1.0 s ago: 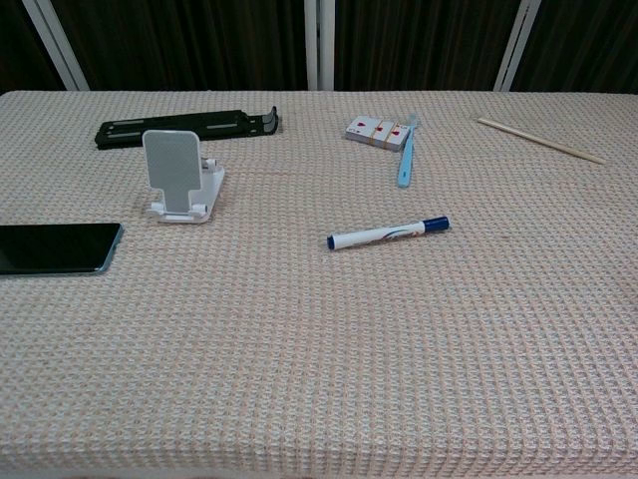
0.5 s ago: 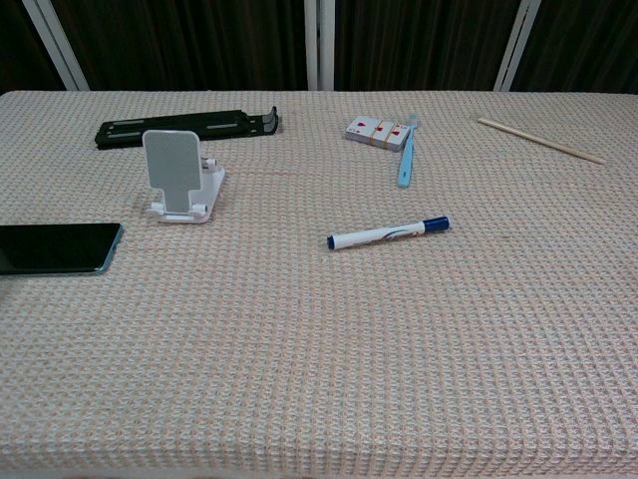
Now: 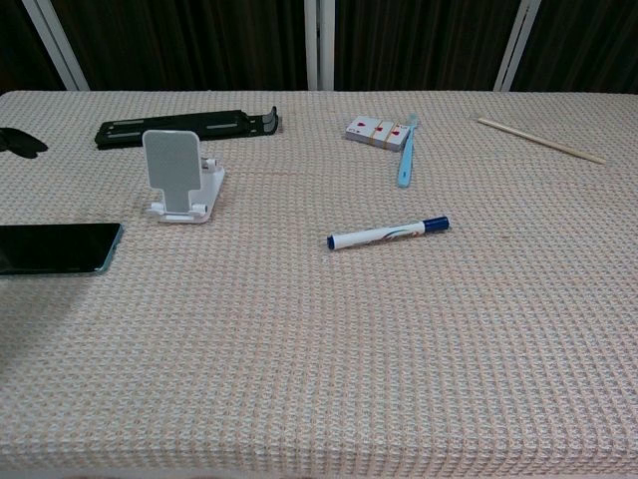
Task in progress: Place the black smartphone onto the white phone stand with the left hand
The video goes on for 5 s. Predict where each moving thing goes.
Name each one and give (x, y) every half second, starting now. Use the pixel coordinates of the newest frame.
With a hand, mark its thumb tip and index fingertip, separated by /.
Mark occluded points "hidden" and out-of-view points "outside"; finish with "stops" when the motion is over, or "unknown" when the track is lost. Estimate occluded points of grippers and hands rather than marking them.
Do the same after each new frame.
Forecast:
black smartphone: (46, 249) (46, 249) (46, 249) (46, 248) (46, 246) (38, 243) (40, 238) (40, 175) (48, 74) (165, 81) (179, 99)
left robot hand: (0, 254)/(48, 149) (44, 284)/(92, 182) (23, 292)/(67, 211) (34, 278)/(69, 216) (29, 276)/(57, 224) (18, 274)/(59, 221) (19, 268)/(56, 216) (11, 203)/(56, 148) (0, 90)/(62, 34) (122, 83)/(181, 27) (139, 90)/(204, 36)

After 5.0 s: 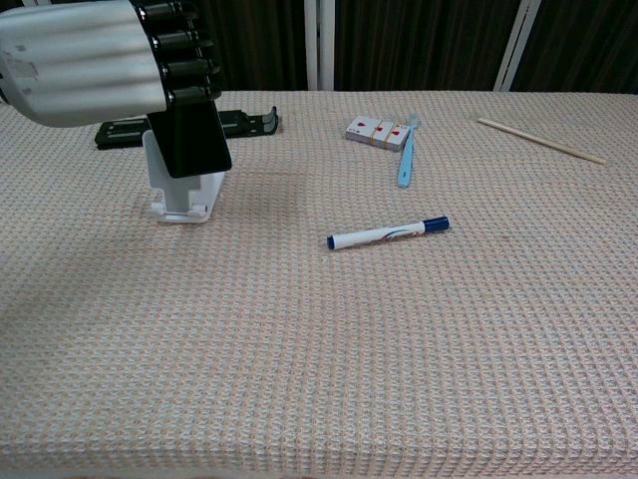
black smartphone: (179, 99) (176, 115) (165, 127) (173, 135) (170, 134) (164, 136) (164, 132) (159, 136) (161, 139) (164, 138) (168, 136)
left robot hand: (139, 90)/(204, 36) (137, 105)/(201, 47) (127, 114)/(192, 61) (135, 121)/(200, 70) (132, 120)/(198, 72) (128, 122)/(194, 74) (127, 118)/(193, 70) (122, 122)/(190, 75) (124, 125)/(193, 78) (122, 126)/(194, 78) (100, 119)/(171, 60)

